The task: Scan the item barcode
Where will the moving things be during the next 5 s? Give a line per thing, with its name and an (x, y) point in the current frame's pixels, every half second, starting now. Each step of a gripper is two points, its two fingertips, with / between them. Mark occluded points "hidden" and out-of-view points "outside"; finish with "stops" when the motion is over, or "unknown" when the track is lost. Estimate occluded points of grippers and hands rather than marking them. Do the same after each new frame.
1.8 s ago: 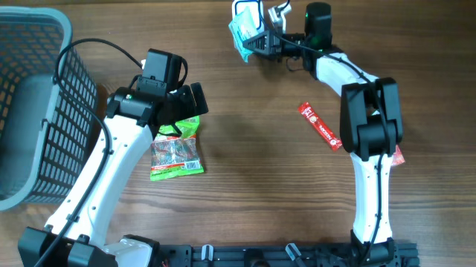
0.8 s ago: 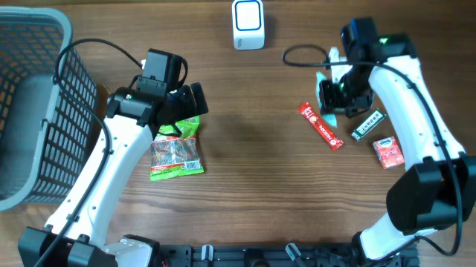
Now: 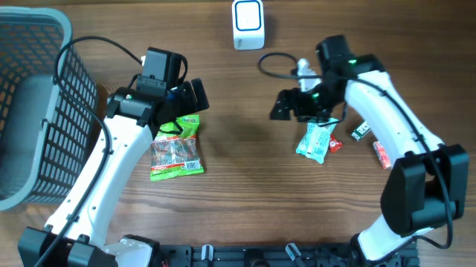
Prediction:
green snack bag: (176, 148) (176, 148) (176, 148) (176, 146) (184, 141) (204, 142) (218, 150) (233, 158) (215, 137) (211, 142) (222, 171)
robot's left gripper: (164, 105)/(201, 94) (133, 114)/(168, 96) (130, 118)/(163, 98) (158, 153)/(158, 153) (179, 153)/(179, 153) (216, 155)/(216, 155) (241, 179)/(241, 179) (220, 159)/(220, 159) (216, 161)/(217, 160) (206, 140)/(206, 140) (208, 160)/(214, 159)
robot's right gripper: (270, 117)/(295, 120) (215, 142)/(240, 134) (193, 158)/(218, 145) (205, 139)/(235, 130) (208, 138)/(238, 129) (234, 131)/(260, 126) (260, 117)/(282, 115) (231, 118)/(255, 103) (238, 127)/(258, 114) (241, 133)/(261, 121) (241, 137)/(262, 121)

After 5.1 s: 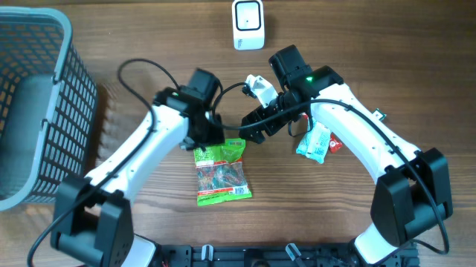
green snack bag: (222, 172) (229, 178) (234, 183) (234, 183) (237, 184) (241, 185) (242, 185) (243, 181) (247, 167) (252, 154) (263, 140)
robot's left gripper: (204, 145)/(220, 142) (189, 144)/(189, 144) (236, 151)/(236, 151) (207, 170)/(209, 170) (196, 182)/(220, 175) (213, 158)/(216, 158) (217, 172)/(221, 171) (211, 165)/(227, 161) (237, 153)/(241, 152) (239, 156)/(239, 156) (176, 111)/(190, 104)
robot's right gripper: (241, 137)/(261, 121) (240, 136)/(261, 120) (254, 134)/(281, 119) (263, 149)/(280, 143) (258, 163)/(268, 157) (255, 165)/(274, 155) (250, 188)/(274, 181) (256, 178)/(260, 176) (258, 157)/(274, 152) (267, 162)/(268, 162) (268, 140)/(268, 140)

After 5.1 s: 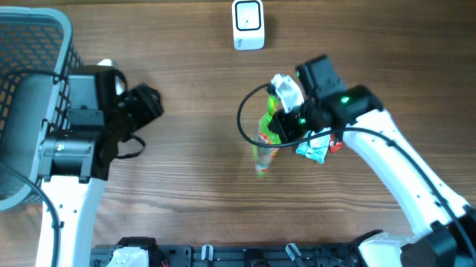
green snack bag: (267, 136) (271, 115) (281, 144) (281, 144) (271, 147) stops
robot's left gripper: (137, 107)/(158, 94) (109, 109)/(142, 84) stops
robot's right gripper: (269, 129)/(269, 128) (266, 101)/(266, 101) (257, 113)/(277, 94) (267, 135)/(297, 125) (245, 141)/(272, 134) (260, 141)/(288, 131) (270, 139)/(279, 136) (280, 138)/(281, 138) (271, 132)/(284, 129) (270, 127)/(292, 117) (265, 129)/(289, 120)

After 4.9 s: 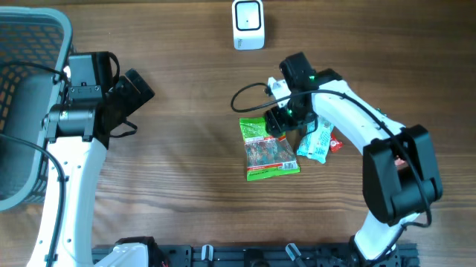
green snack bag: (269, 147) (270, 145) (270, 142) (261, 121) (246, 77) (227, 16) (208, 1) (212, 0) (219, 8) (226, 17) (240, 24)
robot's right gripper: (267, 131)/(288, 123) (266, 134)/(290, 122) (281, 110)/(281, 110) (281, 112)/(281, 112) (260, 56)/(260, 56) (229, 7)/(229, 7) outside outside outside outside (238, 17)/(238, 17)

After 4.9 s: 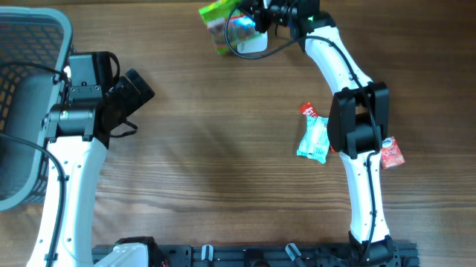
green snack bag: (232, 24) (271, 25) (328, 76) (351, 96) stops
robot's right gripper: (238, 10)/(238, 10) (275, 15)/(275, 15) (322, 91)/(356, 86) (315, 63)/(352, 61) (312, 34)/(350, 32) (385, 3)/(451, 5) (446, 171)/outside (405, 157)/(467, 150) (334, 136)/(372, 131) (330, 140)/(365, 137) (330, 140)/(365, 137)

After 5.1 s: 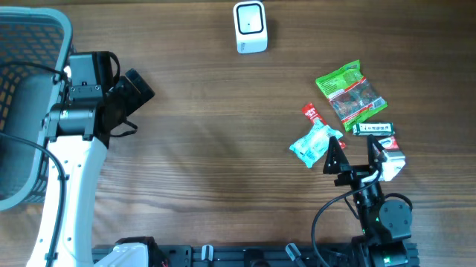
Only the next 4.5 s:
robot's left gripper: (109, 110)/(142, 85) (81, 114)/(117, 86) (78, 188)/(114, 166) (78, 133)/(116, 136) (106, 132)/(137, 129) (120, 147)/(148, 136) stops

